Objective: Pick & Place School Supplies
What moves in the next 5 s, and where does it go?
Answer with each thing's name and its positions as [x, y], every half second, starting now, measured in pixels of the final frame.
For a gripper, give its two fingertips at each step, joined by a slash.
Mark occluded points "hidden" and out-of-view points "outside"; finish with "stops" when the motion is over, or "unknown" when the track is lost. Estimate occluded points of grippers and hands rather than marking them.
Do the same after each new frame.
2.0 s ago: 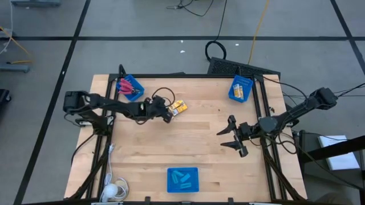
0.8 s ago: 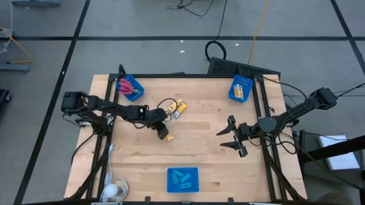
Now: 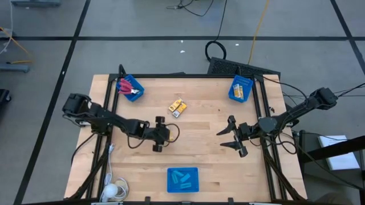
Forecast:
yellow and white eraser pack: [169, 136] [170, 128] [170, 124] [167, 124] [167, 124] [167, 123] [167, 123] [167, 123] [168, 125] [172, 130] [179, 135]
robot's left gripper: [169, 130]/[169, 137] [173, 125]/[173, 131] [169, 118]/[172, 123] [164, 120]/[166, 130] [157, 119]/[160, 128] [155, 125]/[158, 131] [158, 126]/[161, 132] [159, 126]/[161, 132] [160, 128]/[161, 131] [166, 126]/[166, 130] [175, 132]/[176, 136]
robot's right gripper: [220, 144]/[217, 135] [220, 144]/[217, 135] [220, 144]/[217, 135] [220, 144]/[217, 135] [219, 144]/[217, 135] [219, 144]/[217, 135] [219, 144]/[217, 135] [218, 145]/[215, 137] [218, 145]/[215, 136] [209, 133]/[209, 126] [202, 132]/[202, 126]

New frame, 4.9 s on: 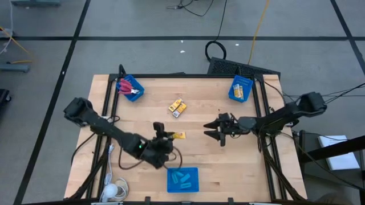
yellow and white eraser pack: [178, 136] [181, 135] [183, 136] [184, 137] [185, 137] [191, 132] [212, 115] [231, 97] [241, 89] stops
robot's left gripper: [174, 131]/[174, 135] [178, 132]/[179, 135] [180, 133]/[181, 137] [180, 133]/[181, 137] [181, 138]/[183, 143] [181, 136]/[184, 148] [174, 128]/[178, 142] [169, 124]/[172, 135] stops
robot's right gripper: [203, 132]/[204, 126] [191, 138]/[191, 132] [183, 140]/[184, 133] [183, 138]/[183, 135] [184, 138]/[184, 136] [192, 131]/[192, 129] [214, 114]/[215, 112] [235, 91]/[238, 90] [241, 89]/[243, 88] [243, 88]/[246, 87] [237, 91]/[242, 89]

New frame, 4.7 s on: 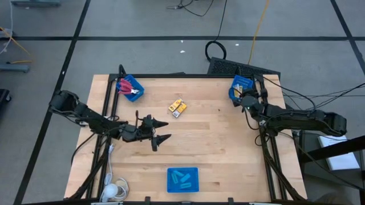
yellow and white eraser pack: [180, 110] [180, 110] [180, 110] [180, 110] [180, 110] [180, 111] [181, 117] [181, 124] [180, 128] [180, 133] [180, 136]
robot's left gripper: [169, 124]/[172, 135] [169, 124]/[172, 135] [172, 118]/[178, 126] [172, 107]/[178, 113] [173, 110]/[179, 116] [171, 113]/[175, 119] [173, 117]/[176, 122] [177, 127]/[178, 134] [174, 130]/[176, 136] stops
robot's right gripper: [243, 89]/[247, 87] [227, 95]/[231, 93] [215, 111]/[216, 107] [217, 124]/[216, 118] [215, 123]/[215, 118] [215, 123]/[215, 118] [215, 123]/[214, 118] [210, 125]/[210, 121] [197, 132]/[198, 127] [183, 139]/[183, 133] [183, 137]/[183, 134]

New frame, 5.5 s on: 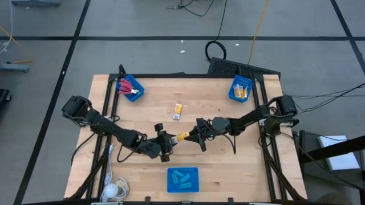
yellow and white eraser pack: [180, 138] [181, 137] [193, 126] [204, 116] [238, 89] [238, 89] [239, 88] [241, 90] stops
robot's left gripper: [176, 136]/[177, 143] [177, 136]/[179, 143] [178, 133]/[180, 144] [175, 132]/[178, 143] [175, 129]/[178, 140] [175, 129]/[178, 140] [175, 127]/[179, 138] [178, 128]/[182, 138] [176, 117]/[183, 124] [170, 111]/[177, 116] [170, 109]/[176, 115]
robot's right gripper: [183, 136]/[183, 135] [184, 137]/[184, 136] [185, 136]/[185, 135] [203, 118]/[204, 117] [238, 92]/[239, 91] [247, 91]/[248, 90] [244, 91]/[249, 89] [229, 93]/[235, 91] [213, 99]/[217, 95] [213, 102]/[216, 98] [213, 103]/[216, 99]

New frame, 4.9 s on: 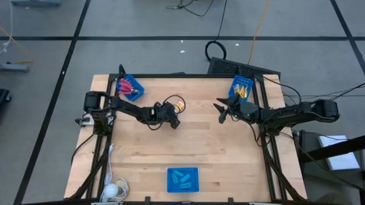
yellow and white eraser pack: [178, 108] [178, 108] [178, 109] [182, 117] [187, 127] [188, 128] [190, 129] [191, 129] [197, 130] [206, 127] [217, 116]
robot's left gripper: [170, 109]/[177, 115] [171, 109]/[177, 115] [173, 110]/[177, 114] [177, 116]/[179, 122] [181, 125]/[182, 131] [186, 125]/[187, 131] [186, 125]/[187, 132] [185, 126]/[187, 133] [182, 131]/[183, 138] [163, 126]/[164, 133] [141, 110]/[143, 116]
robot's right gripper: [213, 103]/[216, 99] [213, 103]/[216, 99] [213, 104]/[217, 100] [212, 110]/[214, 106] [206, 121]/[207, 117] [199, 132]/[198, 126] [191, 133]/[191, 128] [191, 131]/[191, 130] [192, 132]/[192, 131] [206, 127]/[206, 126] [216, 121]/[216, 120]

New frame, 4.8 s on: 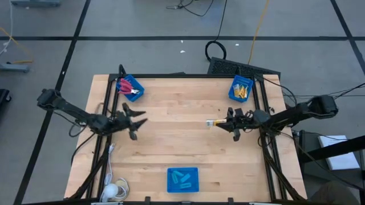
yellow and white eraser pack: [216, 122] [220, 105] [238, 89] [238, 89] stops
robot's left gripper: [147, 113]/[149, 120] [142, 125]/[140, 132] stops
robot's right gripper: [215, 123]/[214, 123] [219, 107]/[219, 107] [237, 91]/[238, 90] [241, 88]/[244, 88] [227, 91]/[232, 89] [229, 134]/[223, 128] [232, 134]/[227, 127] [235, 132]/[231, 125] [231, 128]/[229, 120] stops

